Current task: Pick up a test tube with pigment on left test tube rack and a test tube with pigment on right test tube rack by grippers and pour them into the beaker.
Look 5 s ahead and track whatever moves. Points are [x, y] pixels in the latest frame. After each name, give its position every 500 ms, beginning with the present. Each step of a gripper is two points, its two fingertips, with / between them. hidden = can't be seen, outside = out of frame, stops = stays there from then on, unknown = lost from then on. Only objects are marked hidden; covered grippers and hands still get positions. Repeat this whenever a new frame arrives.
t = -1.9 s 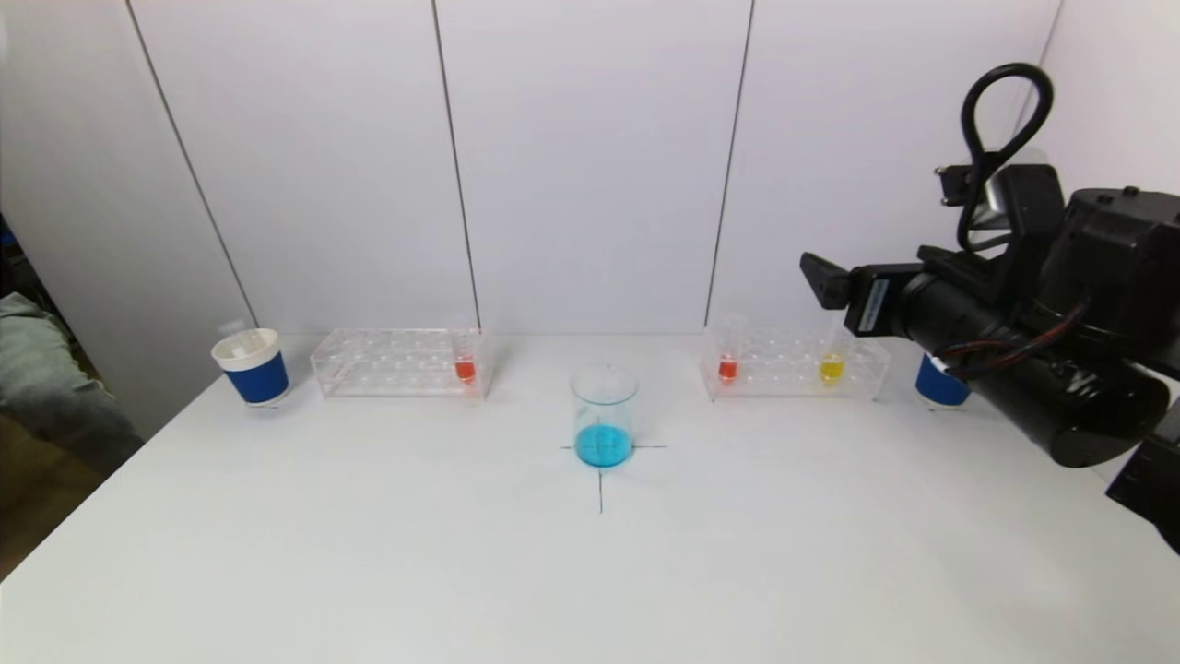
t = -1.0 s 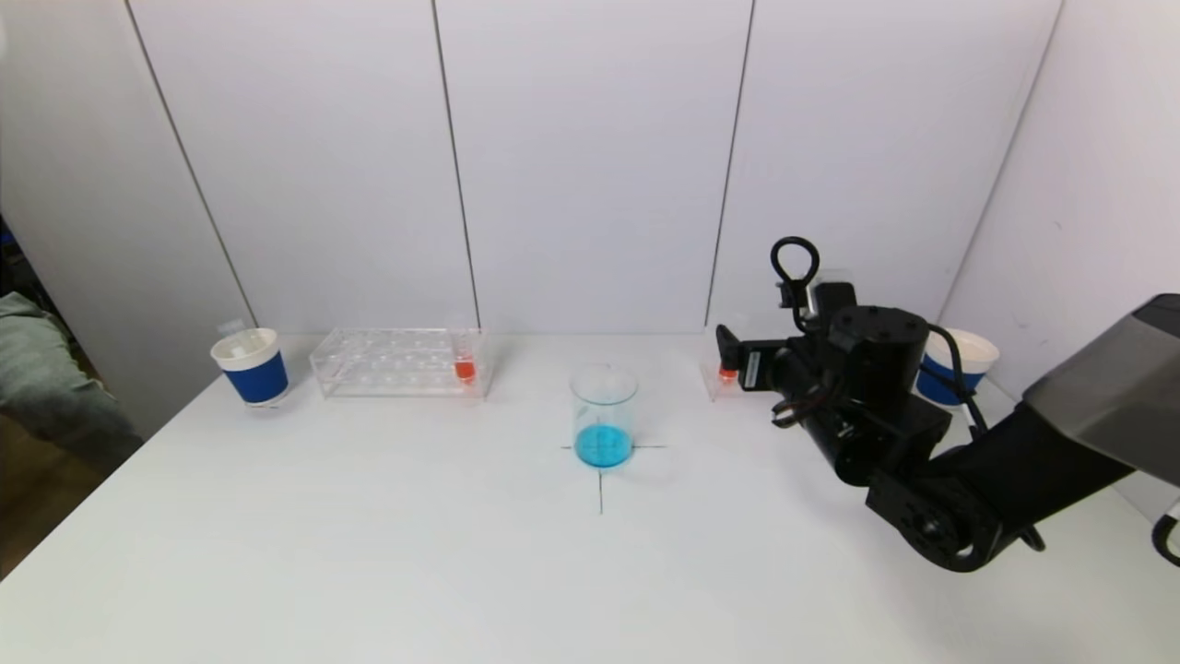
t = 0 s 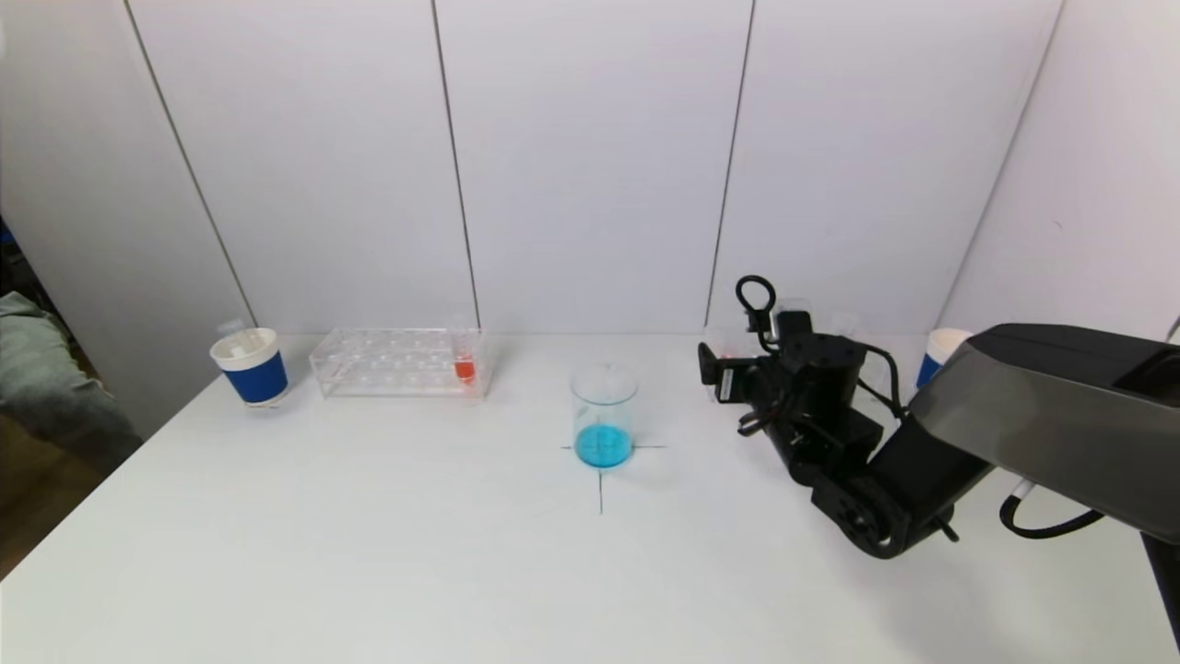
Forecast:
robot's right gripper: [712, 340]/[788, 342] [711, 326]/[785, 329] [710, 319]/[782, 324] [709, 319]/[779, 323] [705, 322]/[775, 325] [701, 323]/[770, 324] [700, 323]/[769, 324] [706, 322]/[764, 324] [726, 323]/[744, 323] [725, 323]/[744, 324] [726, 313]/[745, 313]

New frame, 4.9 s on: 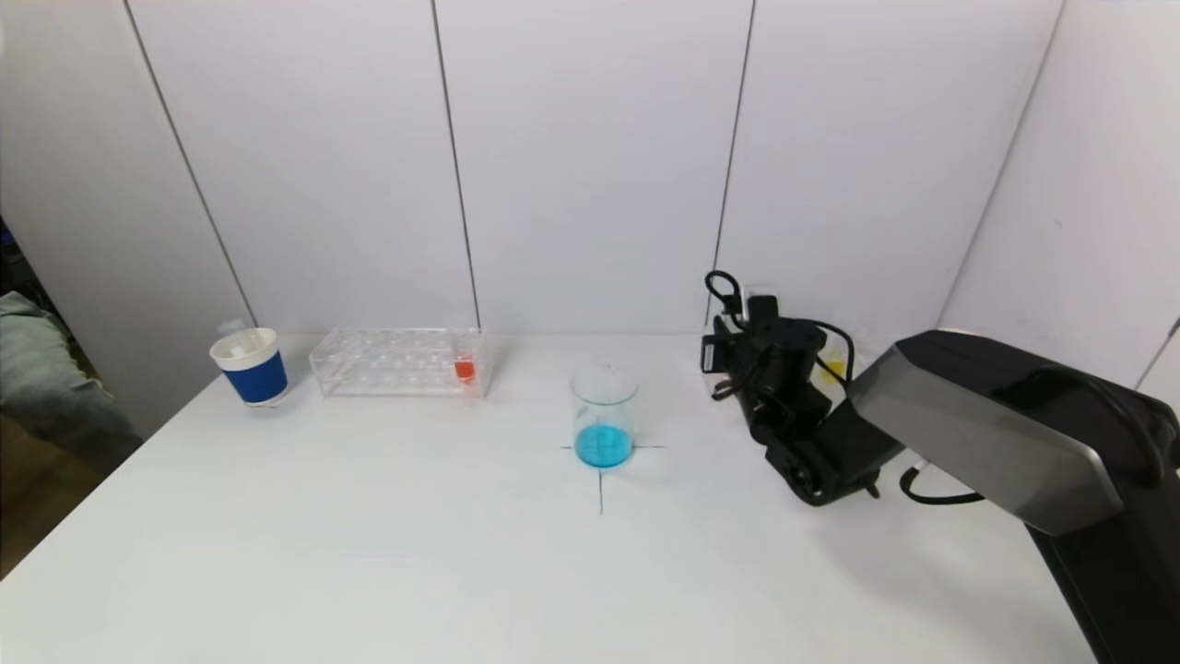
test tube with red pigment: [732, 343] [740, 300] [749, 256] [743, 224] [709, 216] [677, 213] [649, 237] [626, 264] [627, 299] [643, 303] [639, 304]
robot's right gripper: [725, 316]/[745, 316] [733, 289]/[753, 289] [742, 246]/[764, 246] [740, 171]/[764, 168] [683, 167]/[705, 159] [644, 199]/[660, 182] [623, 230]/[633, 208] [595, 257]/[603, 233] [602, 296]/[607, 274] [618, 301]/[622, 281] [617, 301]/[620, 281]

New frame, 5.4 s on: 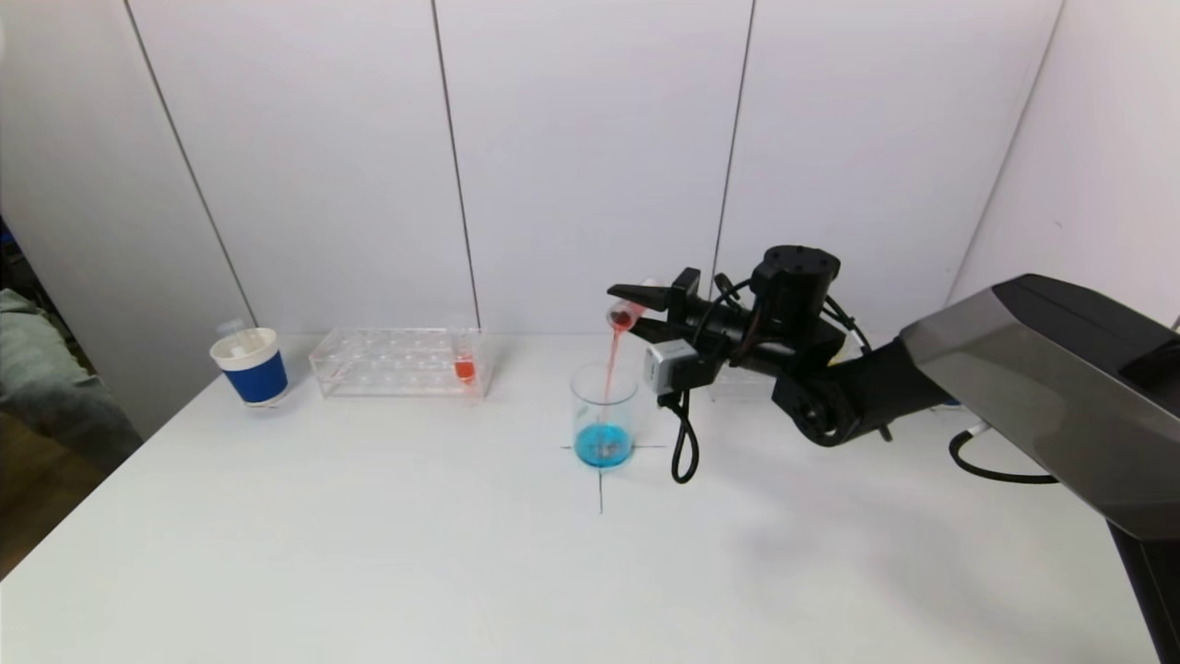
test tube with red pigment: [636, 304] [635, 307] [634, 308] [635, 307] [636, 306] [634, 295] [629, 277] [668, 218] [749, 151] [859, 99] [992, 90]
robot's right gripper: [612, 302]/[614, 283] [612, 306]/[613, 287] [614, 308]/[614, 289] [614, 308]/[614, 290] [615, 306]/[614, 288] [613, 307]/[612, 289] [605, 275]/[610, 253] [625, 209]/[640, 187] [710, 105]/[737, 90] [838, 45]/[869, 37] [978, 46]/[1011, 44]

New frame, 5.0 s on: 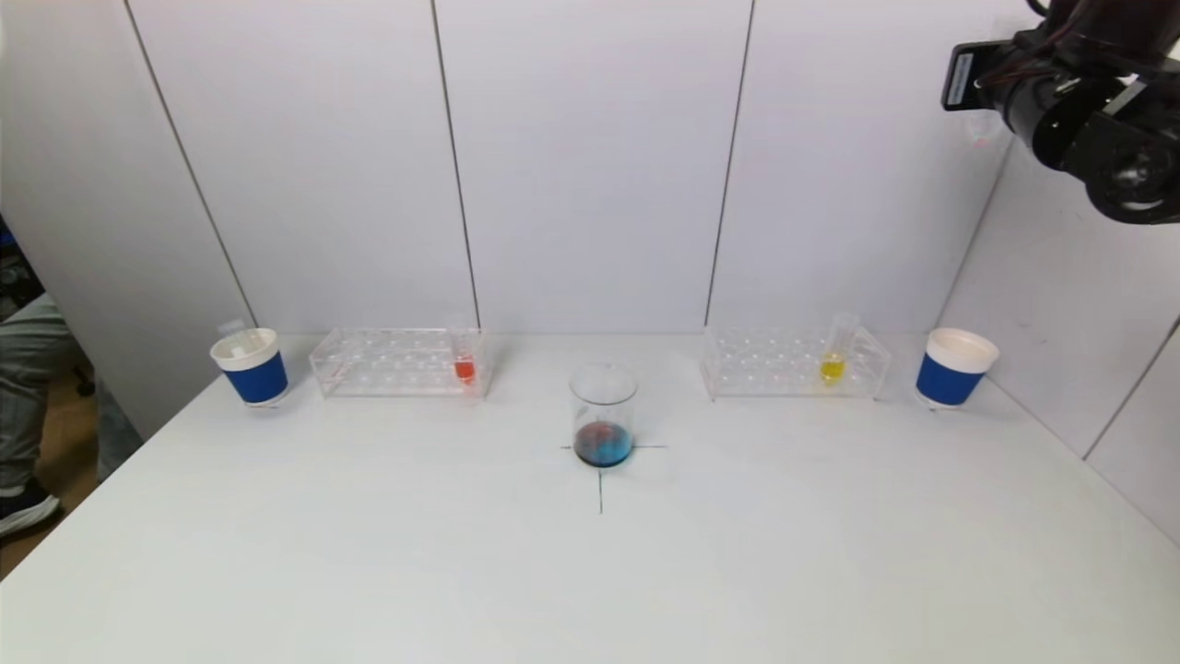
test tube with red pigment: [992, 90] [1004, 139] [1016, 188] [1021, 236] [997, 279] [985, 300] [981, 304] [976, 309] [969, 324] [962, 341] [961, 345]
robot's right gripper: [978, 46]/[1011, 44] [1053, 77]/[1085, 79] [1050, 137]/[1079, 141] [1018, 204]/[1044, 208] [996, 252]/[1020, 256] [991, 265]/[1014, 269] [984, 258]/[1007, 262] [973, 270]/[996, 274] [967, 290]/[990, 294] [964, 302]/[987, 307] [965, 305]/[987, 309]

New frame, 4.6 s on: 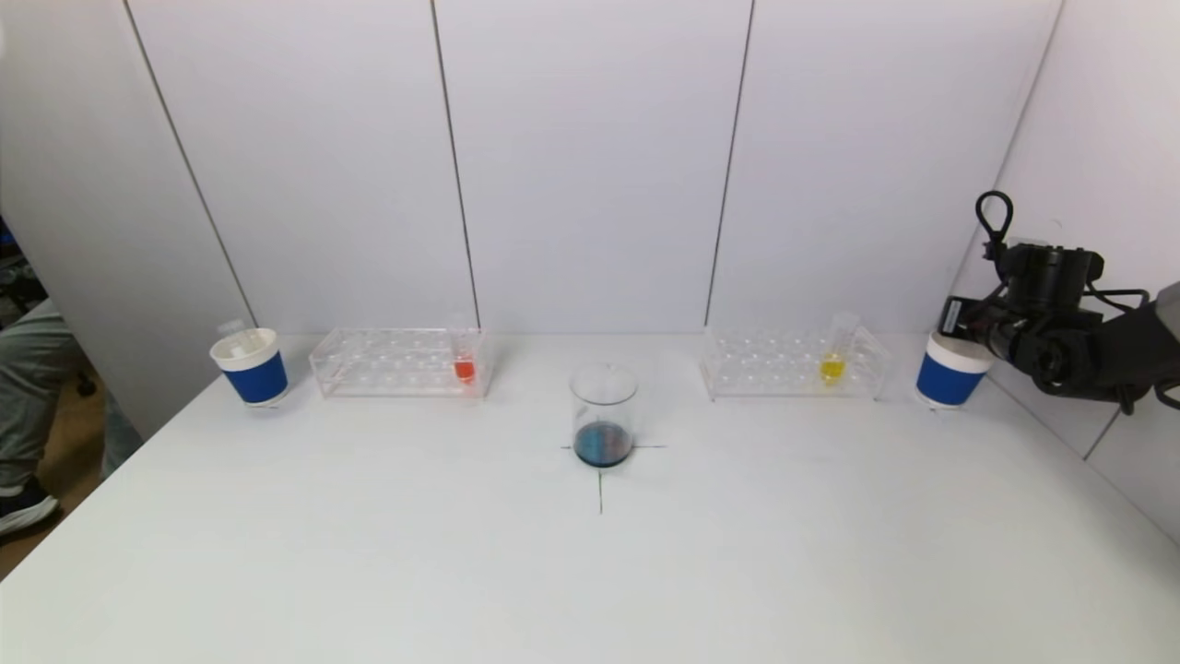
robot's right gripper: [965, 304]/[987, 308] [965, 304]/[988, 309] [964, 305]/[990, 310] [943, 298]/[1015, 312] [947, 283]/[1033, 299] [977, 232]/[1081, 246] [1094, 273]/outside outside outside outside outside

